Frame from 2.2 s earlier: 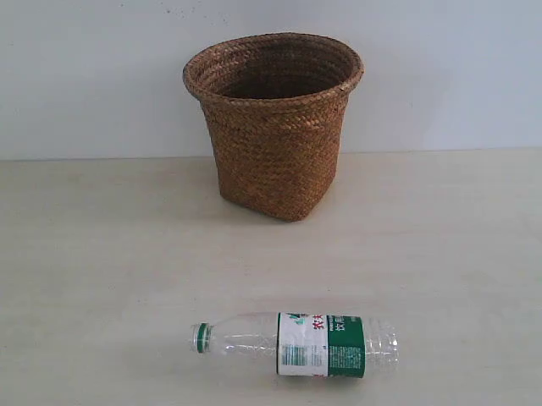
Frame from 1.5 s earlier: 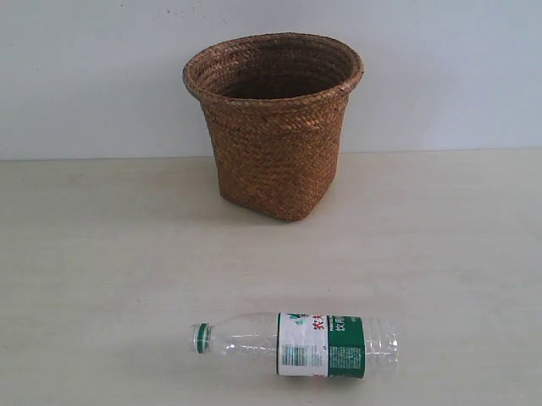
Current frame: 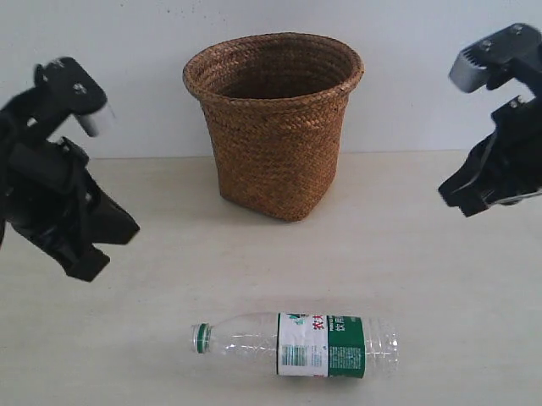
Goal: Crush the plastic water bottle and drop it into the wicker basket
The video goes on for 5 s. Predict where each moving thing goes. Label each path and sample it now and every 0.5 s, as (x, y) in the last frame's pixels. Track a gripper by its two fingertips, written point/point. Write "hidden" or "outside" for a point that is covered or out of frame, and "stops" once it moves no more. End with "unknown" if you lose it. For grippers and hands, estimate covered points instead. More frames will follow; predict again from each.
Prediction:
robot's left gripper: (129, 229)/(131, 232) (208, 295)/(196, 356) (218, 313)/(205, 372) (220, 327)/(213, 361) (219, 331)/(214, 361) stops
robot's right gripper: (444, 197)/(444, 197) (369, 261)/(369, 261) (367, 276)/(367, 276) (367, 271)/(367, 271) (337, 273)/(337, 273) (325, 299)/(325, 299) (336, 310)/(336, 310) (334, 321)/(334, 321) (339, 319)/(339, 319) (341, 357)/(341, 357) (335, 365)/(335, 365)

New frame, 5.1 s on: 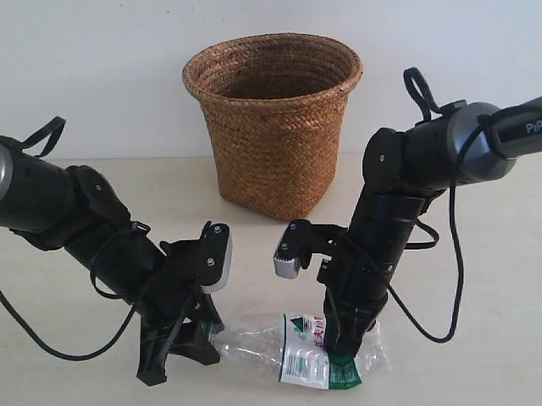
clear plastic water bottle with green label: (298, 348) (300, 339) (300, 339) (301, 341) (300, 344) (297, 345) (298, 343) (300, 339) (308, 317) (316, 276) (309, 76)
robot's left gripper: (219, 333)/(214, 362) (219, 334)/(214, 363) (219, 335)/(215, 364) (219, 335)/(215, 364) (219, 335)/(214, 364) (218, 335)/(213, 364) (215, 336)/(210, 365) (217, 336)/(213, 364) (218, 327)/(214, 356) (222, 266)/(217, 296) (237, 131)/(236, 159)
robot's right gripper: (333, 358)/(333, 358) (297, 267)/(297, 267) (279, 317)/(279, 317) (272, 320)/(272, 320) (276, 333)/(276, 333) (273, 349)/(273, 349) (272, 354)/(272, 354) (272, 310)/(272, 310) (359, 249)/(359, 249) (451, 261)/(451, 261) (461, 254)/(461, 254)

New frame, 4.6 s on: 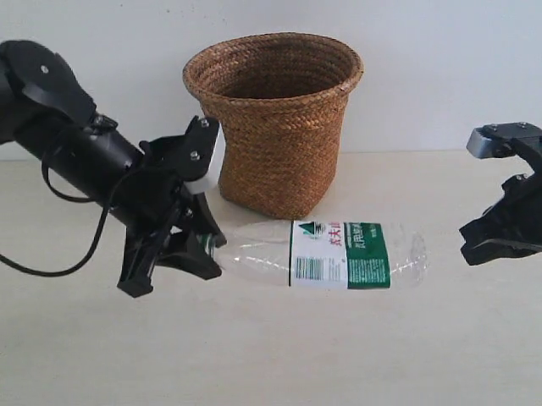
clear plastic water bottle with green label: (317, 254) (307, 32) hidden hidden hidden hidden hidden hidden hidden hidden hidden
robot's left gripper: (222, 246)/(216, 275) (221, 51)/(229, 78) (212, 21)/(233, 55) (128, 105)/(131, 107) (30, 140)/(34, 142) outside outside outside outside outside outside
robot's right gripper: (462, 258)/(462, 258) (460, 253)/(460, 253) (452, 247)/(452, 247) (450, 223)/(450, 223) outside outside outside outside stops

